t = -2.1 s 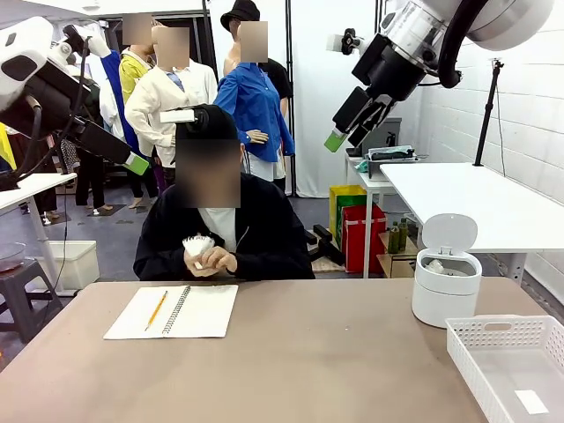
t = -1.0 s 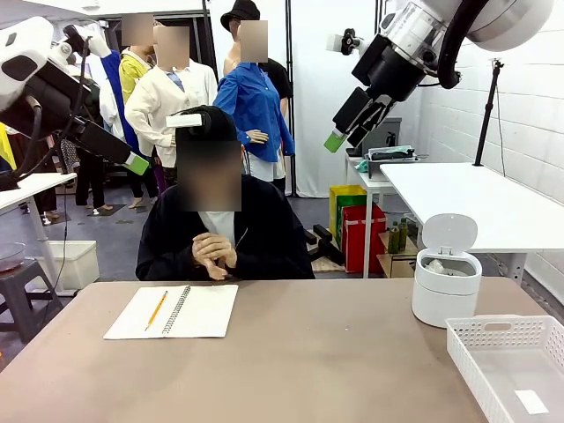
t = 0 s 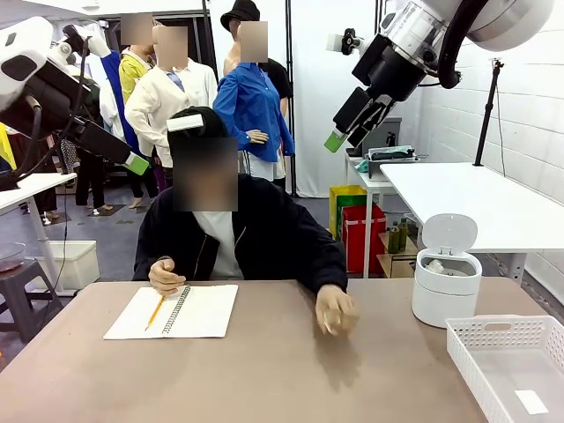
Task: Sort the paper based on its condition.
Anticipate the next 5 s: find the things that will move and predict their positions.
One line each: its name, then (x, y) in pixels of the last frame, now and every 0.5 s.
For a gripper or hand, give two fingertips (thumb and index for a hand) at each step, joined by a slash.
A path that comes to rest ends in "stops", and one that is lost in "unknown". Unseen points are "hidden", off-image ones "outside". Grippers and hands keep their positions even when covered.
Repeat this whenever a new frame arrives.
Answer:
white paper ball: (333, 319) (343, 329) (353, 340) stops
white notebook page: (204, 311) (204, 311) (204, 311) (204, 311) (197, 309) (185, 300) stops
orange pencil: (157, 310) (157, 310) (157, 310) (157, 310) (156, 272) (169, 262) (184, 287) stops
spiral notebook: (175, 312) (175, 312) (175, 312) (175, 312) (166, 312) (156, 308) stops
hand on the left: (170, 263)/(184, 278) (170, 264)/(183, 277) (170, 264)/(183, 276) (162, 269)/(161, 279) (150, 265)/(150, 274) (180, 267)/(189, 278) (192, 288)/(197, 300) stops
hand on the right: (323, 331)/(337, 331) (292, 316)/(300, 320) (261, 300)/(263, 308) (230, 298)/(230, 307) (218, 294)/(216, 305) (204, 286)/(196, 299) (208, 290)/(201, 301) stops
robot's right gripper: (351, 146)/(329, 149) (351, 146)/(329, 149) (351, 146)/(329, 149) (354, 159)/(331, 161) (376, 201)/(345, 206) (388, 252)/(354, 258) (382, 271)/(348, 275) (378, 283)/(344, 288) (369, 319)/(335, 327) (375, 337)/(342, 346) (376, 339)/(344, 350)

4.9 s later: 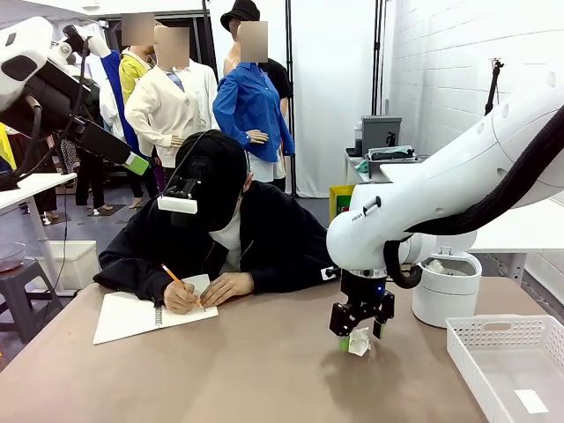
white paper ball: (357, 341) (357, 339) (358, 337) (357, 316) (368, 269) (409, 222) (444, 219) (449, 229) (445, 236) (446, 238) (450, 237)
orange pencil: (183, 287) (182, 287) (181, 287) (175, 286) (171, 287) (175, 289) (173, 289) (172, 288) stops
hand on the left: (192, 288)/(196, 300) (191, 289)/(195, 300) (190, 289)/(194, 300) (183, 289)/(187, 300) (180, 290)/(183, 301) (184, 291)/(187, 302) (182, 291)/(185, 302) (181, 291)/(184, 302) (180, 291)/(184, 303) (178, 291)/(182, 303) (175, 292)/(179, 304)
robot's right gripper: (376, 339)/(344, 350) (376, 339)/(344, 350) (370, 345)/(350, 352) (359, 330)/(355, 332) (369, 289)/(368, 289) (412, 225)/(411, 225) (454, 232)/(453, 232) (453, 232)/(452, 232) (446, 248)/(445, 248) (447, 249)/(446, 249) (458, 251)/(437, 251)

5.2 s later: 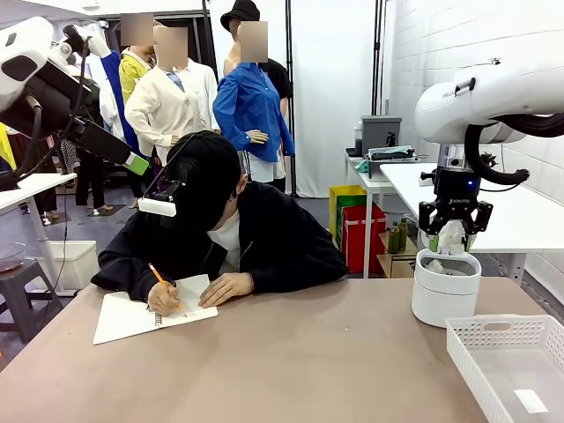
white notebook page: (185, 300) (185, 300) (185, 300) (187, 301) (190, 302) (193, 303) (195, 309) (199, 311) (198, 302) (197, 311) (204, 295)
orange pencil: (167, 289) (163, 286) (155, 296) (151, 303) (149, 309) (146, 316) (143, 323) stops
spiral notebook: (156, 308) (156, 308) (156, 308) (158, 308) (160, 308) (162, 309) (164, 314) (167, 321) stops
hand on the left: (175, 292)/(178, 304) (170, 289)/(177, 300) (155, 303)/(145, 322) (155, 307)/(143, 326) (157, 309)/(148, 327) (159, 312)/(152, 329) (159, 320)/(151, 338) (159, 327)/(150, 345) (159, 326)/(149, 345) (160, 325)/(149, 344) (168, 299)/(162, 319)
hand on the right: (203, 295)/(199, 305) (203, 295)/(199, 305) (209, 283)/(201, 300) (201, 289)/(197, 306) (189, 299)/(190, 315) (183, 309)/(189, 322) (201, 318)/(210, 322) (205, 310)/(206, 315) (219, 293)/(210, 306) (207, 289)/(219, 301) (211, 284)/(223, 295)
robot's right gripper: (465, 252)/(435, 252) (474, 259)/(433, 259) (472, 264)/(433, 269) (458, 238)/(423, 247) (439, 254)/(409, 261) (443, 255)/(412, 260) (441, 254)/(410, 260) (385, 232)/(363, 245) (348, 169)/(332, 187) (337, 131)/(319, 145) (337, 131)/(319, 143)

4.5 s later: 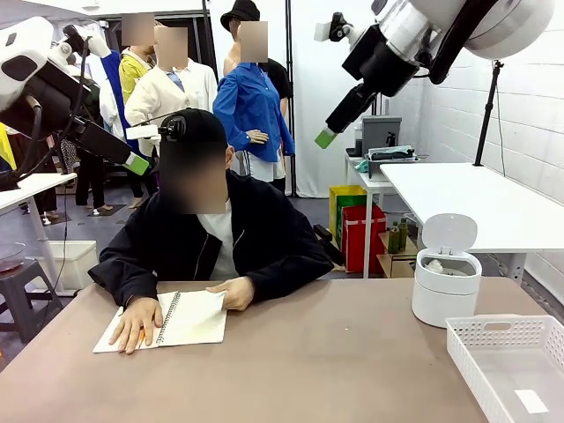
white notebook page: (197, 311) (204, 295) (211, 279) (219, 263) (178, 269) (185, 267) hidden hidden hidden (348, 333) (348, 333)
hand on the left: (160, 325)/(149, 344) (168, 299)/(162, 319) (175, 272)/(175, 294) (182, 246)/(189, 270) (180, 269)/(188, 278) (180, 267)/(198, 273) (180, 264)/(210, 278) (193, 281)/(212, 277) (194, 267)/(201, 276) (192, 262)/(199, 273) (191, 260)/(198, 273)
hand on the right: (207, 289)/(219, 301) (211, 284)/(223, 295) (216, 280)/(226, 288) (220, 275)/(229, 281) (205, 271)/(193, 247) (193, 257)/(181, 246) (190, 258)/(180, 260) (207, 259)/(204, 256) (254, 274)/(257, 279) (291, 300)/(298, 306) (244, 297)/(246, 306)

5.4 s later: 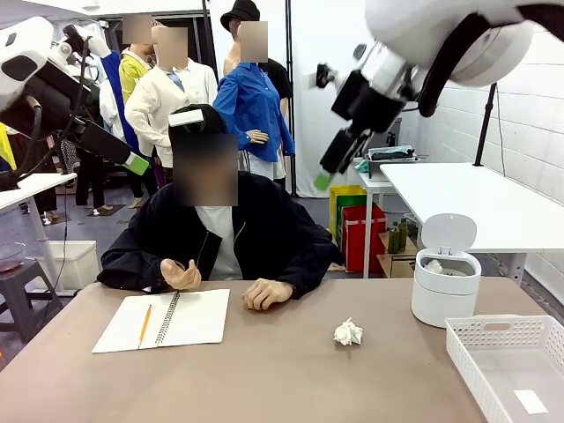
orange pencil: (144, 327) (144, 327) (144, 326) (132, 266) (164, 270) (175, 294) stops
spiral notebook: (167, 321) (167, 321) (167, 321) (155, 319) (148, 315) stops
hand on the left: (191, 261)/(199, 274) (154, 245)/(161, 256) (152, 317)/(148, 330) (138, 248)/(143, 262) (168, 266)/(180, 281) (182, 295)/(191, 307) (189, 296)/(194, 308) (187, 296)/(193, 308) stops
hand on the right: (245, 297)/(248, 307) (227, 303)/(227, 317) (218, 315)/(216, 326) (209, 309)/(207, 320) (201, 303)/(202, 311) (203, 301)/(204, 310) (199, 305)/(200, 314) stops
robot's right gripper: (338, 177)/(319, 191) (362, 253)/(344, 275) (364, 292)/(343, 316) (364, 293)/(342, 317) (360, 307)/(334, 327) (357, 325)/(328, 343) (362, 329)/(333, 345) (363, 332)/(334, 347) (361, 332)/(333, 347) (359, 335)/(335, 347) (357, 335)/(337, 346)

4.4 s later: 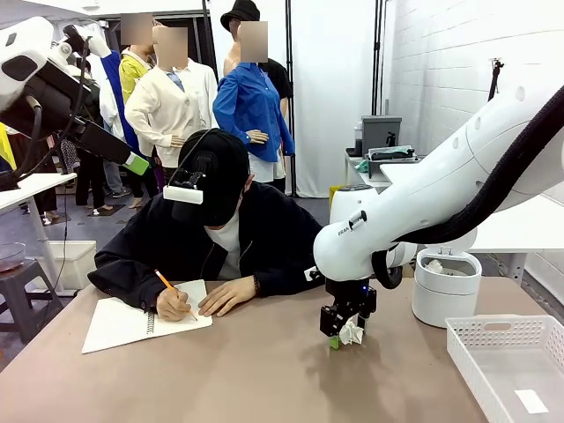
white notebook page: (349, 333) (349, 332) (350, 331) (365, 301) (380, 271) (398, 236) (427, 219) (457, 224) (456, 244) (447, 246) (449, 248)
orange pencil: (176, 295) (176, 295) (175, 295) (174, 295) (172, 295) (171, 295) (169, 295) (167, 295) (163, 292) (178, 293) (178, 293)
hand on the left: (185, 296)/(190, 308) (185, 296)/(189, 308) (184, 296)/(189, 308) (183, 296)/(187, 308) (182, 297)/(186, 308) (180, 297)/(184, 308) (179, 297)/(182, 308) (177, 297)/(181, 308) (168, 293)/(175, 306) (186, 293)/(192, 304) (186, 293)/(191, 304)
robot's right gripper: (360, 333)/(334, 348) (357, 335)/(337, 346) (356, 336)/(337, 346) (362, 325)/(349, 332) (385, 289)/(371, 295) (404, 242)/(389, 246) (431, 223)/(412, 225) (467, 239)/(447, 240) (465, 257)/(446, 257) (455, 257)/(436, 257) (456, 257)/(437, 257)

